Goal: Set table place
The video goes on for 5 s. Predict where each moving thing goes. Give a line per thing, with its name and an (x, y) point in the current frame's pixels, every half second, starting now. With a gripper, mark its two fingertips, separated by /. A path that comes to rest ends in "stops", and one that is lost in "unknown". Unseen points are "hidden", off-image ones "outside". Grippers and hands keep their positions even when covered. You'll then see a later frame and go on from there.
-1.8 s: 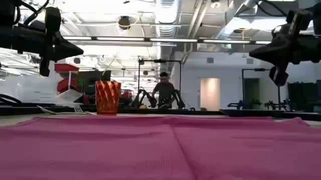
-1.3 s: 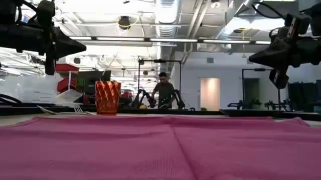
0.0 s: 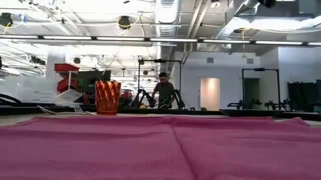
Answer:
pink cloth napkin: (161, 147) (161, 147) (161, 147) (161, 147) (161, 147) (161, 146) (158, 141) stops
left gripper: outside (97, 69)/(99, 67) (94, 90)/(96, 89) (90, 110)/(94, 108) (92, 115)/(96, 113) (95, 115)/(98, 114) (97, 94)/(100, 92) (95, 84)/(98, 82) (97, 85)/(100, 84) (93, 92)/(96, 91) (93, 92)/(96, 91)
right gripper: outside outside outside (222, 15)/(224, 16) (221, 18)/(223, 19) (221, 19)/(223, 20) (221, 19)/(223, 20) (221, 22)/(224, 23) (240, 80)/(243, 80) (237, 108)/(241, 109) (236, 112)/(240, 113)

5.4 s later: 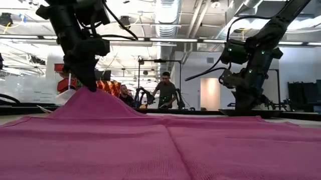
pink cloth napkin: (157, 141) (157, 141) (157, 141) (158, 141) (158, 142) (158, 142) (158, 138) (159, 133) (160, 124) (161, 115) (161, 105)
left gripper: (93, 92)/(96, 91) (92, 93)/(95, 91) (92, 93)/(95, 91) (89, 95)/(93, 94) (87, 98)/(91, 96) (85, 98)/(89, 97) (84, 88)/(88, 87) (82, 77)/(85, 75) (75, 57)/(79, 55) (69, 37)/(72, 35) outside
right gripper: (236, 116)/(239, 115) (237, 113)/(240, 113) (233, 116)/(237, 114) (233, 115)/(237, 114) (233, 114)/(237, 114) (234, 111)/(238, 111) (237, 99)/(240, 99) (241, 84)/(244, 85) (249, 58)/(252, 60) (257, 33)/(260, 35) outside

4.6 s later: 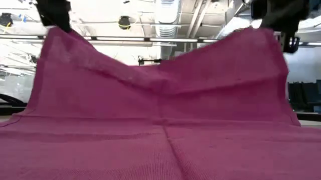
pink cloth napkin: (161, 113) (161, 104) (161, 101) (169, 118) (166, 109) (157, 106) (156, 113) (156, 92) (153, 68) (155, 63) (155, 59)
left gripper: (67, 33)/(71, 31) outside outside outside outside (84, 26)/(88, 24) (90, 33)/(94, 31) (101, 13)/(105, 11) outside outside outside
right gripper: (259, 28)/(262, 30) outside outside outside outside (244, 22)/(248, 24) (240, 28)/(243, 30) (232, 8)/(236, 9) outside outside outside

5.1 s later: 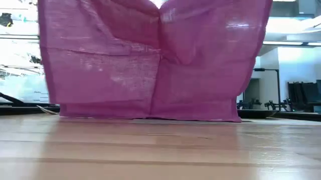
pink cloth napkin: (154, 57) (160, 70) (160, 78) (159, 88) (160, 108) (157, 119) (155, 122) stops
left gripper: outside outside outside (5, 37)/(10, 35) (16, 71)/(23, 69) (22, 66)/(29, 58) outside outside outside outside outside
right gripper: outside outside outside (249, 25)/(253, 26) (238, 58)/(242, 59) (224, 46)/(228, 60) (228, 47)/(231, 57) (235, 51)/(237, 58) (234, 46)/(236, 61) (249, 47)/(248, 64) (295, 83)/(295, 90)

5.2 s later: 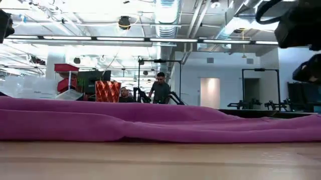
pink cloth napkin: (155, 122) (155, 122) (155, 122) (155, 122) (152, 120) (144, 65) (173, 38) (179, 40) (182, 39) (180, 36) (184, 39)
right gripper: (319, 106)/(320, 107) (303, 109)/(314, 108) (295, 113)/(307, 112) (291, 120)/(303, 118) (311, 134)/(315, 131) (262, 29)/(266, 27) outside outside outside outside outside

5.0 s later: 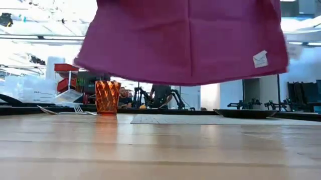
pink cloth napkin: (184, 39) (185, 38) (195, 35) (173, 50) (168, 83) (165, 98) (167, 104) (163, 106) (160, 119) (160, 135) (164, 137)
left gripper: outside outside outside outside (51, 61)/(57, 58) (24, 91)/(31, 87) (24, 97)/(32, 94) (21, 96)/(29, 93) outside outside outside
right gripper: outside outside outside outside (279, 49)/(283, 47) (303, 68)/(307, 65) (310, 64)/(314, 62) outside outside outside (297, 78)/(307, 79)

